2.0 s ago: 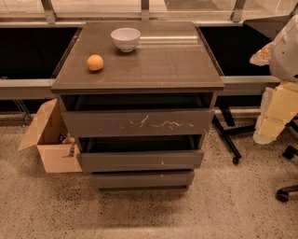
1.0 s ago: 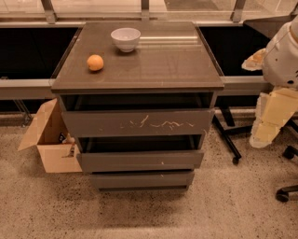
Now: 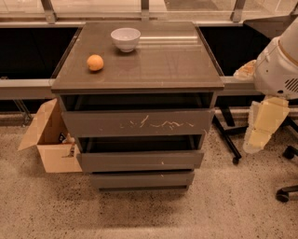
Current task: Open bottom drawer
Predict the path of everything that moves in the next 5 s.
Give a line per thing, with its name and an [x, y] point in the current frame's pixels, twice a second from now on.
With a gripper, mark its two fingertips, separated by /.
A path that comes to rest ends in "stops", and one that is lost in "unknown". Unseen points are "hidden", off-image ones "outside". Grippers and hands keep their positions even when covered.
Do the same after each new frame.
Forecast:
robot gripper with yellow fingers: [234, 75]/[250, 151] [227, 92]/[240, 162] [216, 111]/[230, 175] [207, 120]/[223, 181] [200, 131]/[217, 189] [193, 148]/[210, 202] [186, 164]/[203, 215] [182, 174]/[196, 222] [177, 177]/[192, 223] [172, 180]/[186, 224] [167, 183]/[179, 224]

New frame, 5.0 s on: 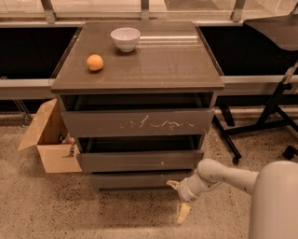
grey drawer: [142, 179] [142, 179] [142, 179] [142, 179] [142, 179] [142, 179] [142, 179] [142, 179] [142, 183] [142, 188] [142, 187]
robot gripper with yellow fingers: [167, 183]/[179, 224] [167, 182]/[178, 222] [167, 181]/[177, 220] [167, 179]/[175, 217] [168, 173]/[174, 211] [167, 170]/[172, 207] [166, 170]/[170, 205] [163, 170]/[165, 198] [162, 178]/[163, 195] [161, 185]/[162, 193] [161, 185]/[162, 193]

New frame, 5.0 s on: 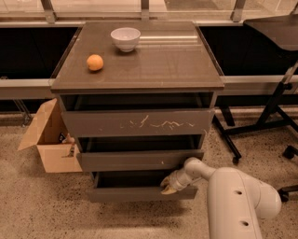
grey drawer: [142, 187] [142, 187] [142, 187] [142, 187] [142, 187] [142, 187] [142, 188] [142, 191] [142, 192] [142, 193] [142, 195]
robot gripper with yellow fingers: [161, 185]/[162, 193] [161, 185]/[162, 193] [161, 181]/[164, 199] [161, 175]/[167, 207] [160, 175]/[168, 212] [160, 182]/[164, 208] [161, 186]/[162, 200] [160, 192]/[162, 199] [161, 194]/[162, 201] [161, 196]/[162, 203] [161, 198]/[162, 205]

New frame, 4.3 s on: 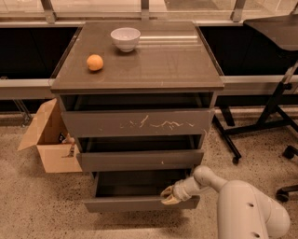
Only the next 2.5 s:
robot gripper with yellow fingers: [161, 195]/[162, 202] [161, 197]/[162, 205] [161, 200]/[162, 207] stops

